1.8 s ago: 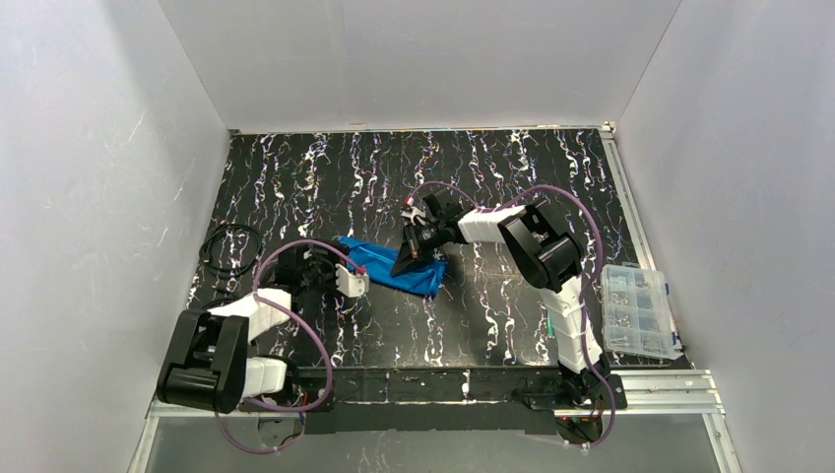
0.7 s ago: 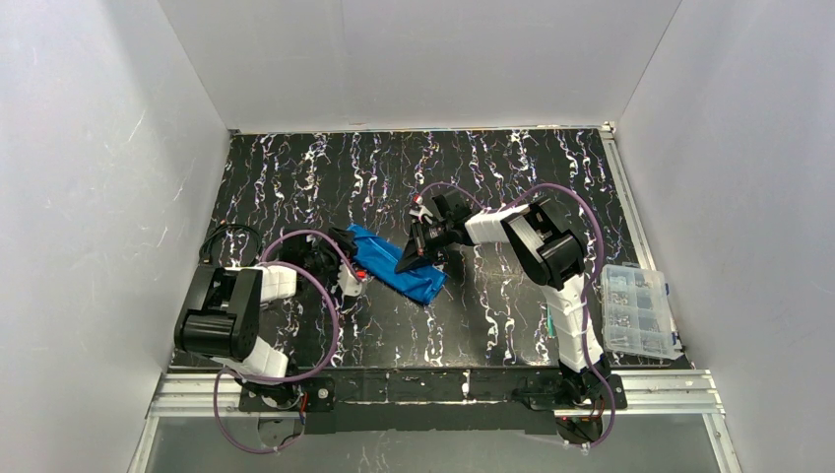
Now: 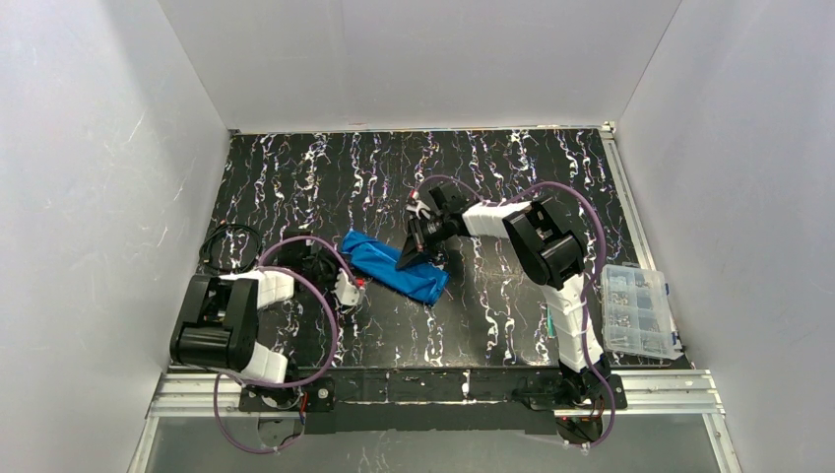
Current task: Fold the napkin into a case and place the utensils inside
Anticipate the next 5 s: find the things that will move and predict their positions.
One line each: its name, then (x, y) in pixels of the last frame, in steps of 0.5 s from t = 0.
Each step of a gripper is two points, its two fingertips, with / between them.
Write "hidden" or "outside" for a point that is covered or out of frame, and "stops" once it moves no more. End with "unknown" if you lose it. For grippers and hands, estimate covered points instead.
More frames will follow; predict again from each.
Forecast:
blue napkin: (393, 268) (391, 321) (394, 309) (394, 291) stops
blue knife: hidden (558, 289) (558, 289) (558, 289) (558, 289) (558, 289) (560, 290) (558, 292) (539, 295) (521, 286) (512, 282)
iridescent green fork: (548, 293) hidden hidden (548, 293) (548, 293) (548, 293) (548, 293) (545, 292) (523, 284) (506, 281) (499, 279)
left gripper: (347, 268)/(342, 257) (347, 294)/(341, 289) (350, 294)/(344, 292) (351, 289)/(345, 289) (342, 269)/(335, 266) (317, 219)/(306, 216) (314, 214)/(302, 210) (318, 218)/(305, 213) (319, 214)/(308, 210) (327, 215)/(314, 211) (332, 216)/(319, 212)
right gripper: (397, 268)/(403, 268) (382, 240)/(390, 238) (399, 235)/(417, 237) (415, 243)/(438, 247) (435, 244)/(454, 245) (499, 232)/(515, 234) (523, 256)/(537, 256) (534, 277)/(547, 275) (537, 270)/(547, 269) (524, 261)/(534, 260) (518, 256)/(527, 256)

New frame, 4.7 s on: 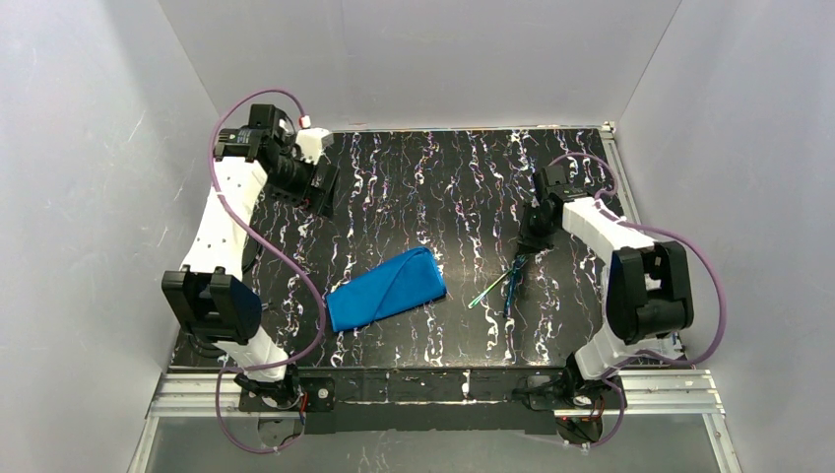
left gripper: (330, 216)/(317, 212) (334, 217)/(322, 213) (338, 219)/(326, 215) (343, 221)/(331, 216) (347, 222)/(335, 217) (351, 224)/(340, 219) (355, 225)/(344, 220) (359, 227)/(349, 222) (363, 229)/(353, 223) (368, 230)/(358, 225) (372, 232)/(363, 226)

